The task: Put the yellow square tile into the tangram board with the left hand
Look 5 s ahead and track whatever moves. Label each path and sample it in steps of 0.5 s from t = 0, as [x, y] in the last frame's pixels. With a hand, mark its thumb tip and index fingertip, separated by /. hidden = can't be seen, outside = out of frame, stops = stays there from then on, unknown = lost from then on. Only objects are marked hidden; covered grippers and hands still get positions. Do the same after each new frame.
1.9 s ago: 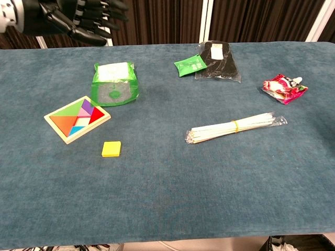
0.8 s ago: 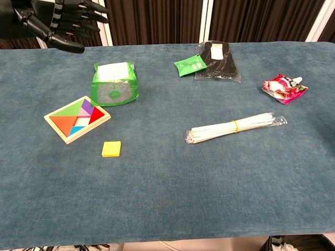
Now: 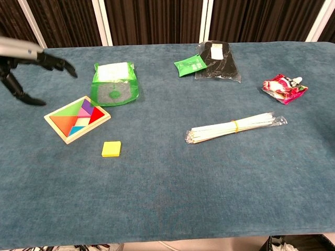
yellow square tile: [111, 149] [111, 149] [111, 149] [111, 149] [111, 149] [111, 149] [111, 149] [112, 149] [111, 148] [106, 140] [96, 112]
left robot hand: [45, 104]/[76, 76] [50, 139]/[70, 116] [75, 146]/[90, 125] [94, 151]/[105, 134] [101, 152]/[109, 139] [103, 153]/[110, 139] [105, 156]/[112, 140] [107, 157]/[113, 141] [108, 157]/[114, 140] [103, 147]/[110, 133] [92, 119]/[100, 105]

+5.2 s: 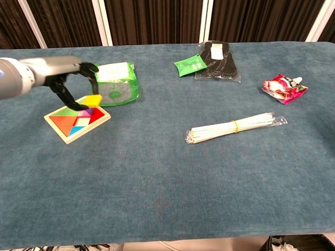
yellow square tile: [92, 101] [81, 103] [81, 113] [83, 118] [83, 118] stops
left robot hand: [88, 107]/[96, 94] [77, 109]/[84, 97] [78, 120]/[85, 108] [80, 124]/[87, 112] [79, 124]/[86, 112] stops

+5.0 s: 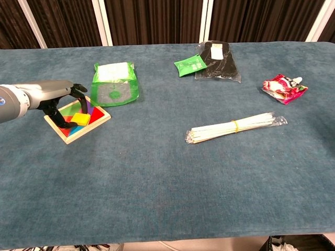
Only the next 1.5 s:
left robot hand: [77, 124]/[85, 113] [77, 124]/[86, 113] [76, 119]/[87, 104] [32, 73]/[49, 27]

